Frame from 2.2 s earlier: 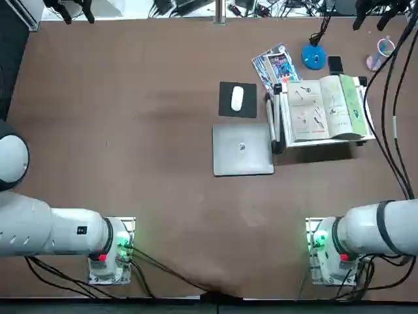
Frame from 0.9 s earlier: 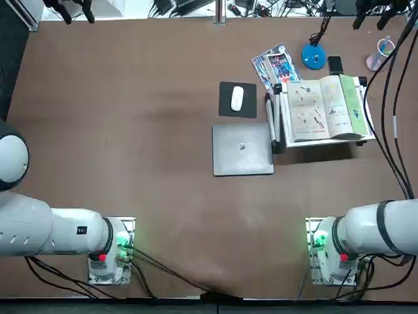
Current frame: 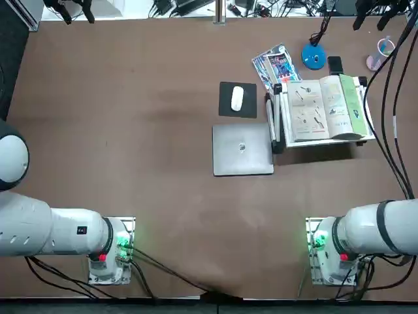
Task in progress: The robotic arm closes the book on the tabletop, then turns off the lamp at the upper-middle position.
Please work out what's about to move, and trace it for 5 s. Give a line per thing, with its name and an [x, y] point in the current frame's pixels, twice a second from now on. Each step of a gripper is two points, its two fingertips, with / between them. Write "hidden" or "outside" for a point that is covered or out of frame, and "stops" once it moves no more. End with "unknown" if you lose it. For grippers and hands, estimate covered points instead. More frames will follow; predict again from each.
right gripper: [355, 29]/[380, 30] [356, 30]/[381, 31] [364, 33]/[389, 35] [373, 44]/[393, 49] [381, 54]/[398, 64] [382, 66]/[394, 79] [374, 79]/[381, 92] [366, 89]/[371, 100] [361, 94]/[367, 104] [359, 96]/[364, 106] [357, 97]/[362, 107]

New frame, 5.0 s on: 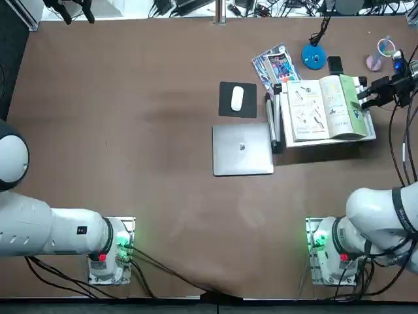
paperback book with colorful cover: [327, 108] [327, 108] [326, 108] [326, 107] [327, 106] [329, 106] [329, 105] [329, 103] [325, 101] [315, 102] [310, 106]
right gripper: [357, 97]/[362, 107] [354, 99]/[360, 107] [352, 99]/[359, 107] [351, 98]/[359, 106] [353, 96]/[362, 103] [356, 92]/[365, 100] [359, 86]/[366, 95] [354, 81]/[366, 89] [344, 71]/[357, 80] [324, 70]/[337, 79] [305, 72]/[318, 84]

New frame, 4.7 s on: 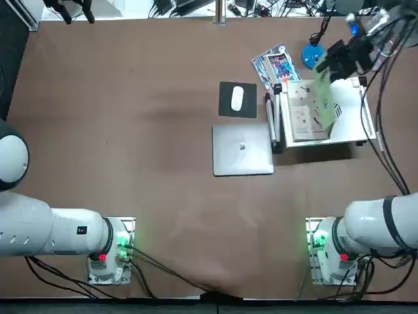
right gripper: [317, 71]/[330, 80] [300, 73]/[312, 86] [289, 76]/[302, 88] [295, 81]/[309, 89] [300, 89]/[310, 92] [296, 97]/[298, 104] [293, 96]/[295, 105] [291, 85]/[303, 88] [296, 72]/[312, 75] [302, 64]/[318, 66] [309, 63]/[317, 64]

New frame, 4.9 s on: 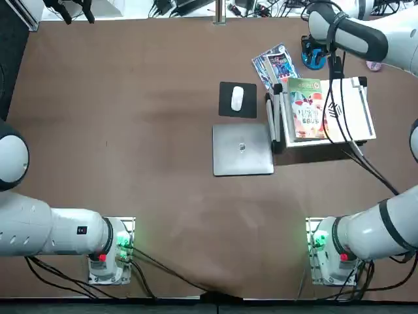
right gripper: [308, 64]/[317, 65] [311, 59]/[317, 60] [313, 53]/[317, 55] [311, 55]/[313, 56] [309, 57]/[311, 58] [307, 60]/[310, 61] [309, 60]/[311, 61] [311, 60]/[313, 61] [312, 61]/[315, 62] stops

